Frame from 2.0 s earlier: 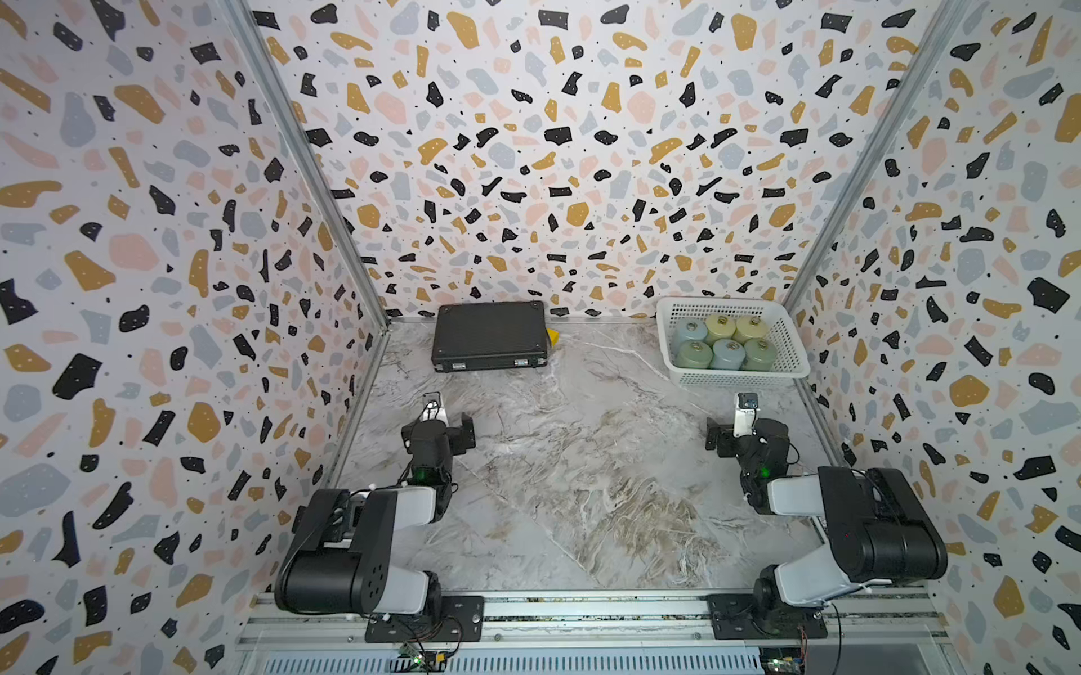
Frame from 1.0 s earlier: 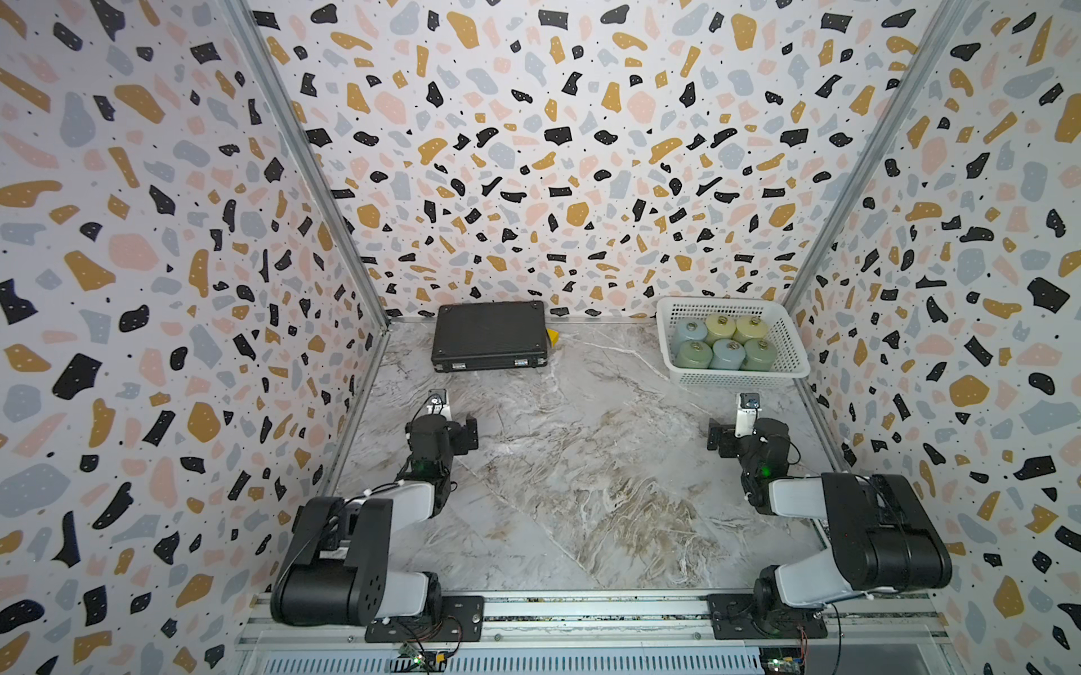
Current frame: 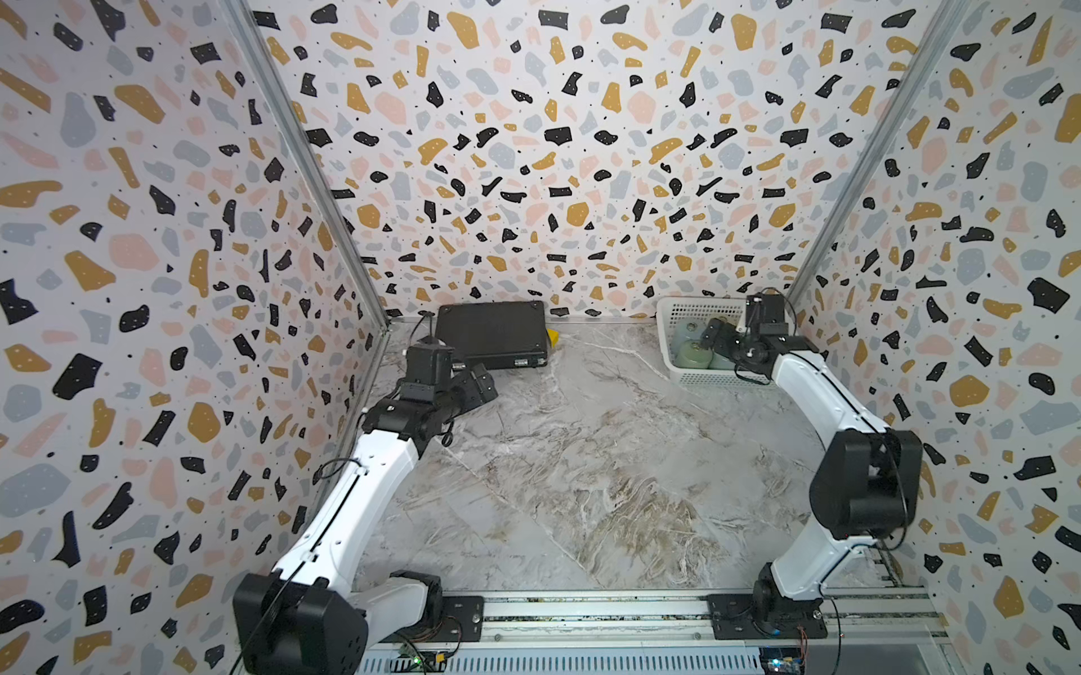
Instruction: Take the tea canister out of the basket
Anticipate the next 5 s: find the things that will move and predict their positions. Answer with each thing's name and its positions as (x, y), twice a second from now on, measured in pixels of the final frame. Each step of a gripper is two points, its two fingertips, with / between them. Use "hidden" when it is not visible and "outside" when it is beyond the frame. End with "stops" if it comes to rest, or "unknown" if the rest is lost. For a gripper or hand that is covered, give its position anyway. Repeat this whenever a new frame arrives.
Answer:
white plastic basket: (731, 341) (732, 341) (734, 342) (711, 360) (673, 390) (652, 402) (652, 402) (652, 402) (652, 402) (638, 397) (615, 408)
green tea canister: (694, 354) (695, 356) (696, 358) (672, 380) (632, 415) (613, 427) (613, 427) (613, 427) (613, 427) (599, 415) (574, 421)
green tea canister: hidden hidden (764, 354) hidden hidden hidden (684, 418) (684, 418) (684, 418) (671, 420) (648, 432)
light blue tea canister: (728, 354) (728, 354) hidden hidden (654, 425) (650, 424) (650, 424) (650, 424) (650, 424) (636, 418) (610, 427)
light blue tea canister: (691, 336) hidden hidden hidden hidden hidden (608, 398) (608, 398) (608, 398) (601, 388) (579, 391)
yellow tea canister: hidden hidden hidden hidden hidden hidden (640, 391) (640, 391) (640, 391) (634, 386) (613, 395)
yellow tea canister: hidden hidden (752, 334) (730, 350) (694, 376) (674, 388) (674, 388) (674, 388) (674, 388) (668, 389) (647, 399)
robot's left gripper: (450, 397)/(488, 377) (465, 411)/(505, 396) (464, 413)/(506, 398) (444, 413)/(489, 397) (432, 428)/(478, 410) (443, 425)/(488, 410) (489, 417)/(533, 410) stops
robot's right gripper: (701, 335)/(738, 352) (654, 342)/(674, 345) (657, 350)/(664, 351) (644, 380)/(651, 381) (593, 416)/(601, 416) (560, 413)/(588, 411) (671, 377)/(697, 381) (705, 386)/(731, 393) (706, 388)/(726, 395) (696, 405)/(702, 407) (678, 419)/(685, 421)

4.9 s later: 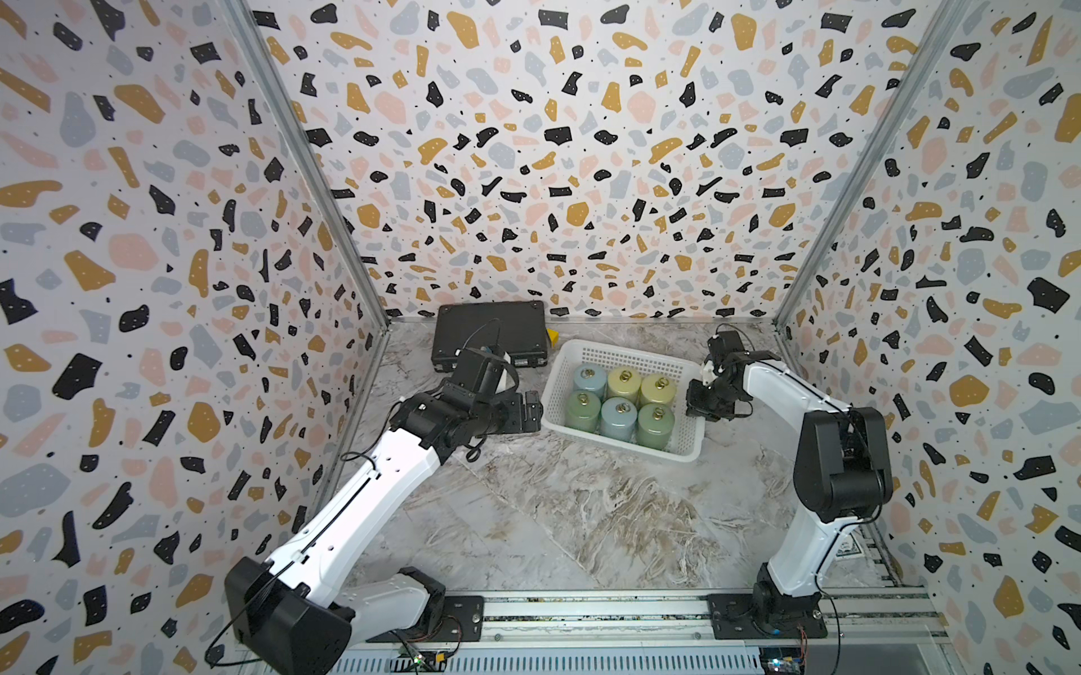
white plastic basket: (623, 400) (591, 431) (583, 438) (583, 433) (583, 426) stops
green tea canister: (583, 410) (549, 453) (540, 463) (541, 458) (542, 451) (542, 449) stops
green tea canister: (655, 425) (627, 451) (619, 455) (618, 450) (618, 444) stops
light blue tea canister: (618, 418) (588, 452) (579, 460) (579, 455) (579, 448) (579, 445) stops
light blue tea canister: (589, 381) (551, 419) (539, 428) (539, 423) (540, 417) (540, 415) (540, 415) hidden hidden hidden hidden
yellow tea canister: (623, 386) (586, 417) (575, 423) (575, 419) stops
yellow tea canister: (657, 393) (621, 416) (610, 420) (610, 416) stops
robot's left gripper: (498, 411)/(542, 407) (492, 417)/(536, 413) (492, 420)/(536, 415) (496, 422)/(539, 418) (498, 424)/(541, 419) (503, 428)/(545, 427) (521, 446)/(555, 449) (528, 443)/(561, 449) (529, 445)/(565, 454) (533, 441)/(567, 449) (529, 431)/(562, 438)
robot's right gripper: (685, 414)/(692, 416) (649, 433)/(656, 434) (647, 431)/(653, 432) (645, 422)/(651, 422) (645, 415)/(661, 418) (649, 389)/(682, 392) (631, 425)/(667, 419) (620, 435)/(655, 425) stops

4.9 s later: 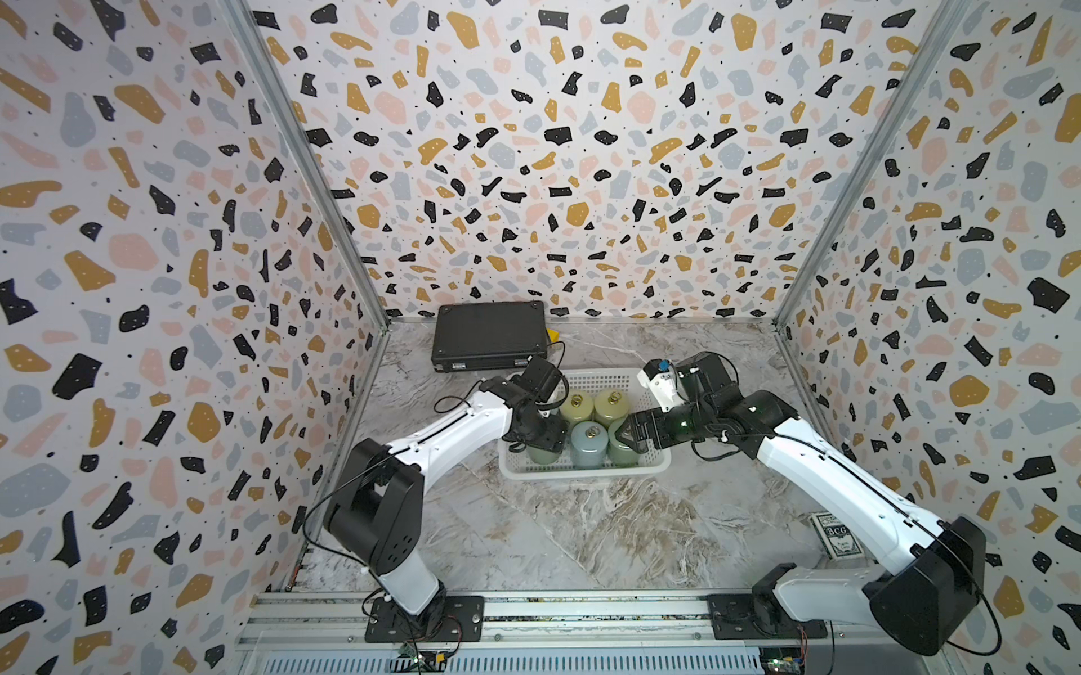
green tea canister: (544, 442) hidden hidden hidden hidden (535, 520) stops
robot's left gripper: (531, 433)/(563, 440) (516, 434)/(553, 438) (505, 489)/(544, 493) (512, 507)/(550, 511) (520, 513)/(557, 518) (521, 513)/(563, 521) (525, 486)/(571, 493) (521, 453)/(568, 455) (514, 437)/(559, 437) stops

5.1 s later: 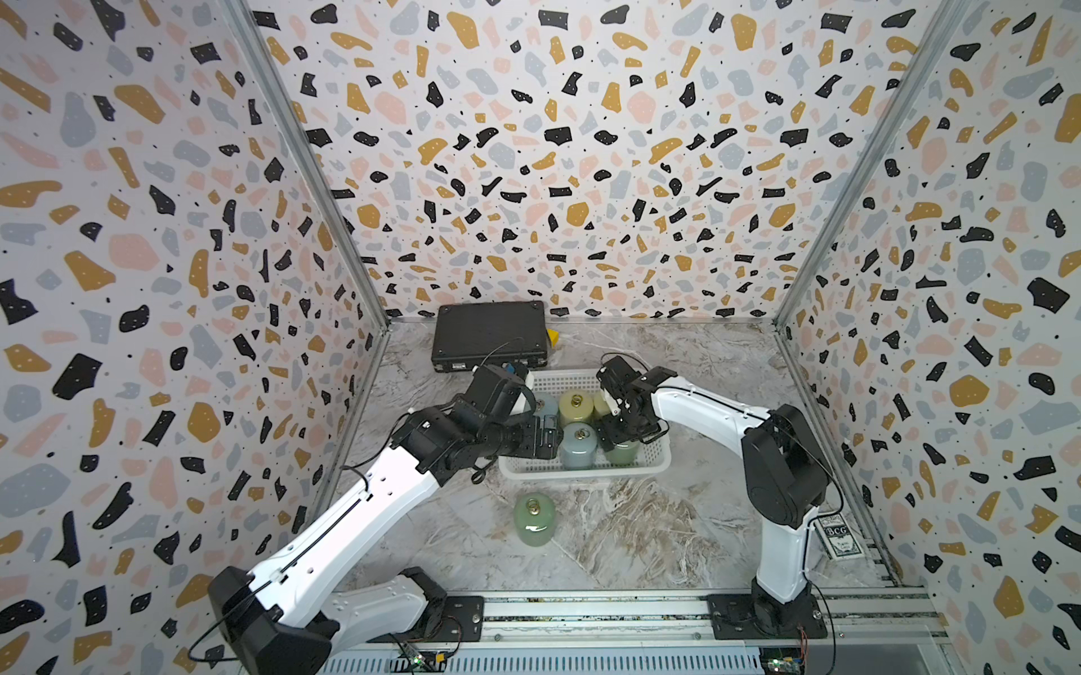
green tea canister: (620, 442) (629, 438) (632, 447) (620, 478) (601, 508) (593, 515) stops
robot's left gripper: (518, 430)/(562, 432) (520, 431)/(564, 434) (520, 439)/(563, 441) (509, 458)/(550, 460) (500, 474)/(541, 475) (497, 480)/(539, 481) (496, 482)/(538, 483) (497, 482)/(538, 483) (500, 482)/(542, 484) (504, 470)/(546, 471) (498, 464)/(541, 463)
robot's right gripper: (604, 444)/(637, 433) (610, 442)/(643, 431) (615, 439)/(651, 428) (604, 484)/(640, 467) (573, 515)/(608, 495) (570, 520)/(604, 499) (568, 522)/(601, 502) (566, 523)/(604, 499) (570, 506)/(611, 480) (575, 458)/(617, 437) (564, 447)/(603, 429)

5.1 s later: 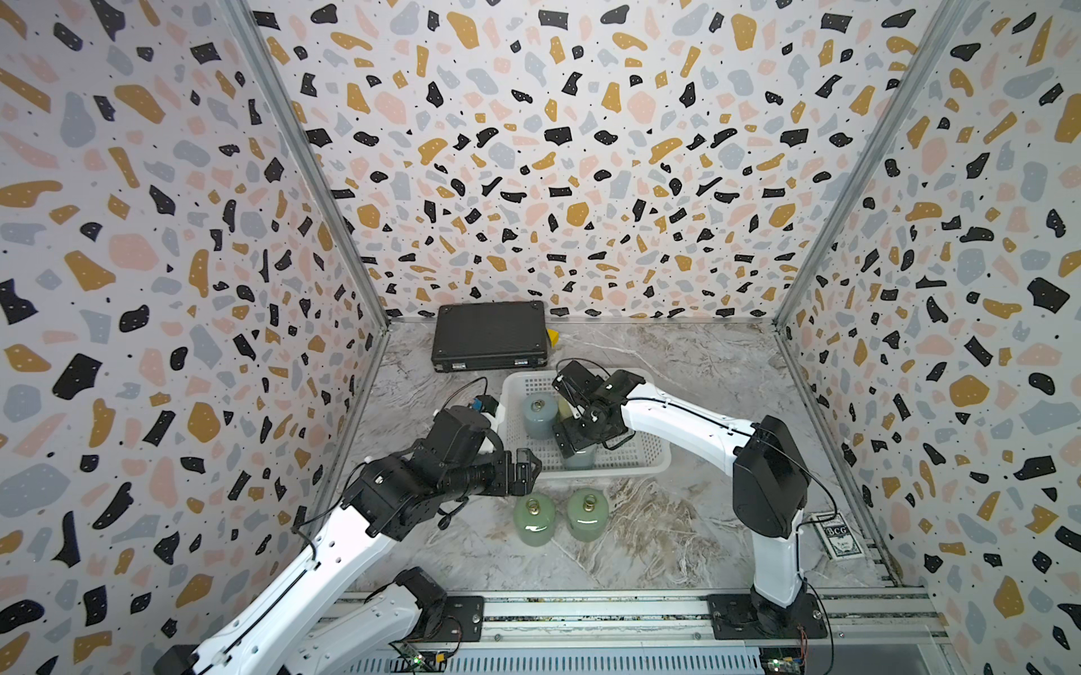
light blue tea canister: (578, 445) (578, 445) (578, 445) (579, 443) (591, 438) (623, 453) (647, 476) (659, 486) (663, 493) (662, 508) (648, 506)
robot's left gripper: (498, 464)/(541, 463) (498, 463)/(541, 463) (499, 465)/(542, 466) (501, 465)/(544, 467) (518, 468)/(559, 471) (540, 473)/(578, 479) stops
robot's right gripper: (563, 447)/(602, 431) (559, 456)/(597, 440) (557, 454)/(593, 439) (560, 453)/(591, 439) (571, 435)/(605, 420) (608, 456)/(645, 442) (628, 480)/(667, 469) (630, 489)/(668, 479) (633, 497)/(673, 487) (635, 516)/(674, 506) (624, 514)/(661, 503)

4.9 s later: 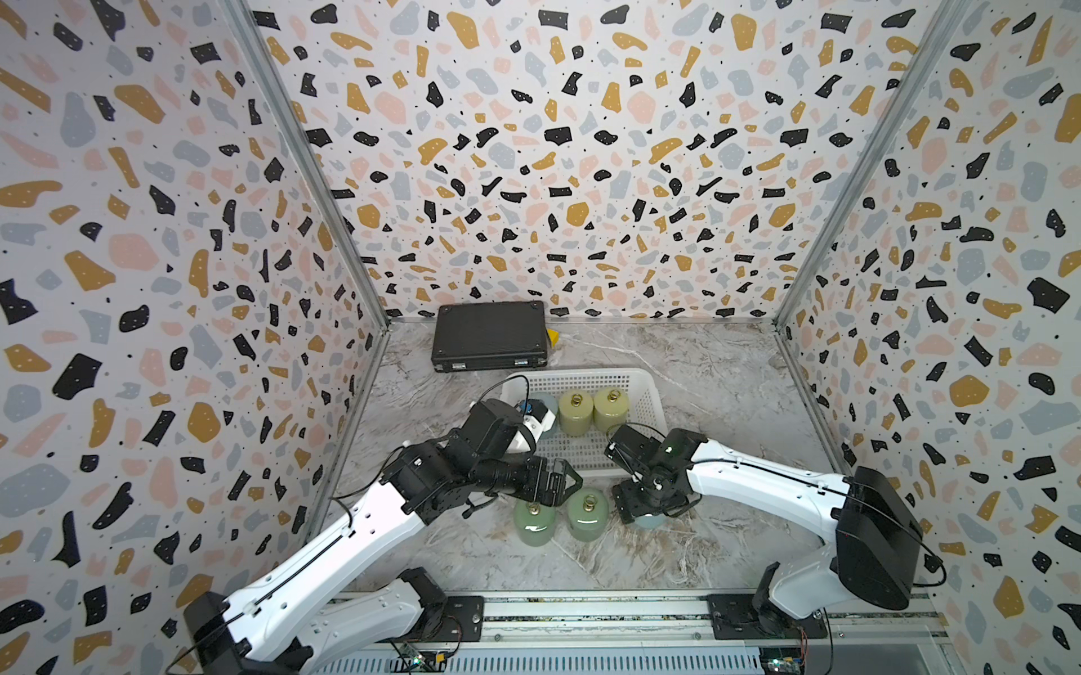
robot's left gripper: (545, 472)/(583, 482) (543, 471)/(580, 481) (542, 472)/(580, 481) (541, 470)/(579, 480) (530, 449)/(574, 455) (525, 425)/(566, 424) (524, 412)/(559, 412) (523, 408)/(558, 411) stops
robot's right gripper: (624, 513)/(661, 502) (620, 515)/(657, 505) (618, 515)/(658, 504) (621, 509)/(665, 496) (628, 482)/(673, 465) (625, 453)/(668, 432) (616, 450)/(656, 427) (610, 445)/(650, 422) (610, 443)/(649, 421) (609, 445)/(647, 423) (601, 449)/(637, 427)

